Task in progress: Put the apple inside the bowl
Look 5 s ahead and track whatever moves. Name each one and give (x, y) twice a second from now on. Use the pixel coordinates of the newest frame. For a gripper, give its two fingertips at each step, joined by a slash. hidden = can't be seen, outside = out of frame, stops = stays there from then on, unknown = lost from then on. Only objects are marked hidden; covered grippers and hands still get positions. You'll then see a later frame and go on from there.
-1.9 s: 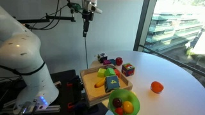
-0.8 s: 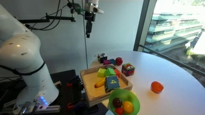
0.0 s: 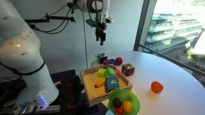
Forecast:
gripper: (101, 45)/(98, 41) (105, 52)/(101, 48) (106, 54)/(101, 50) (107, 54)/(102, 50) (108, 54)/(103, 49) (113, 54)/(108, 50) (118, 54)/(113, 51) (121, 57)/(116, 54) (122, 59)/(117, 56) (122, 60)/(117, 57) (122, 61)/(117, 58)

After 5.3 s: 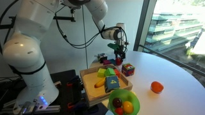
red apple: (119, 61) (120, 59) (120, 56) (121, 54) (122, 54) (121, 57) (119, 60) (117, 64) (120, 69) (124, 73) (124, 73)
gripper: (122, 62)/(117, 59) (122, 62)/(117, 59) (123, 58)/(119, 55) (124, 55)/(120, 52) (126, 55)/(121, 52) (125, 58)/(120, 55) (122, 61)/(117, 57) (119, 66)/(116, 61) (121, 72)/(120, 66) (125, 77)/(125, 69) (125, 78)/(125, 70)

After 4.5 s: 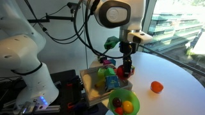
red apple: (124, 73) (124, 73) (124, 73) (124, 74) (125, 82) (125, 91) (125, 97) (124, 100) (124, 102) (124, 105) (125, 107)
gripper: (125, 77)/(125, 69) (125, 78)/(125, 70) (125, 78)/(125, 70) (125, 79)/(125, 71) (125, 87)/(126, 78) (126, 97)/(127, 87) (126, 105)/(125, 93) (126, 107)/(125, 93) (127, 107)/(125, 92) (127, 103)/(125, 89) (124, 97)/(120, 83)

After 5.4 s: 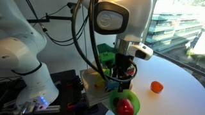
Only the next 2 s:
gripper: (119, 92)/(114, 78) (109, 84)/(105, 71) (104, 76)/(101, 66) (94, 68)/(93, 60) (82, 64)/(81, 55)

